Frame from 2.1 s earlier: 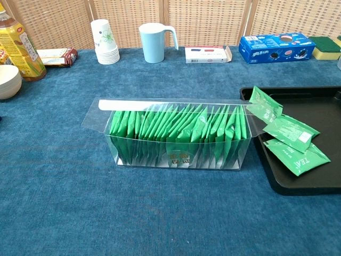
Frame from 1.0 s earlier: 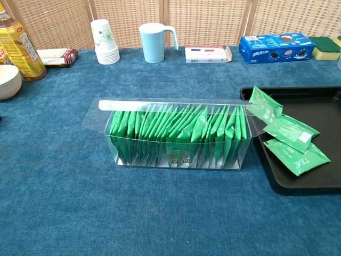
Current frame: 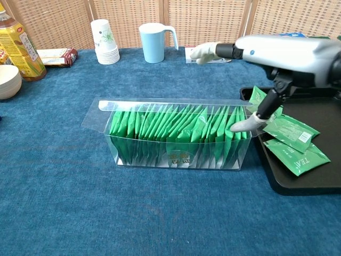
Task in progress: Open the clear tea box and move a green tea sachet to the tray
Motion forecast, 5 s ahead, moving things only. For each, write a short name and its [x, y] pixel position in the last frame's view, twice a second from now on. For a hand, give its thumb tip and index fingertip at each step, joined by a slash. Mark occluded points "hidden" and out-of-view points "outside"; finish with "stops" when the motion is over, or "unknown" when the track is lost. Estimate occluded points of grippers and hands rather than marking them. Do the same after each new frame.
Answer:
clear plastic tea box with hinged lid: [177, 134] [177, 130] [176, 122] [176, 119] [176, 119] [176, 121] [177, 121] [177, 123] stops
five-fingered robot hand: [232, 129]/[192, 55] [222, 110]/[189, 47] [222, 74]/[194, 24] [226, 56]/[204, 50] [228, 58]/[213, 73] [230, 60]/[213, 76] [229, 52]/[206, 43] [229, 78]/[206, 49] [223, 74]/[197, 20] [222, 102]/[180, 52] [216, 120]/[170, 84]

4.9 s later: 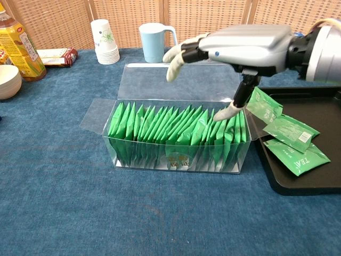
green tea sachet: [168, 135] [168, 135] [168, 135] [166, 136] [165, 136] [163, 137] [165, 137] [169, 135] [171, 130] [180, 110] [210, 61]
green tea sachet: [197, 137] [197, 137] [197, 137] [194, 137] [193, 137] [190, 137] [187, 137] [188, 135] [191, 127] [199, 107] [217, 58]
five-fingered robot hand: [216, 118]/[170, 79] [218, 129]/[169, 105] [217, 131]/[170, 114] [213, 135]/[166, 121] [209, 138]/[163, 126] [200, 138]/[161, 127] [193, 138]/[165, 129] [190, 137]/[173, 128] [186, 127]/[181, 120] [195, 105]/[192, 95] [233, 62]/[230, 51]

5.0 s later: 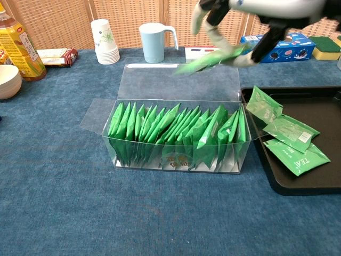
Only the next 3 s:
green tea sachet: [210, 61] [266, 30] [316, 41] [323, 77] [293, 99] [295, 109] [295, 109]
green tea sachet: [217, 58] [270, 39] [321, 50] [330, 89] [315, 123] stops
five-fingered robot hand: [233, 62]/[230, 51] [290, 38]/[285, 25] [339, 48]/[336, 32] [340, 76]/[338, 54] [340, 59]/[320, 13] outside outside

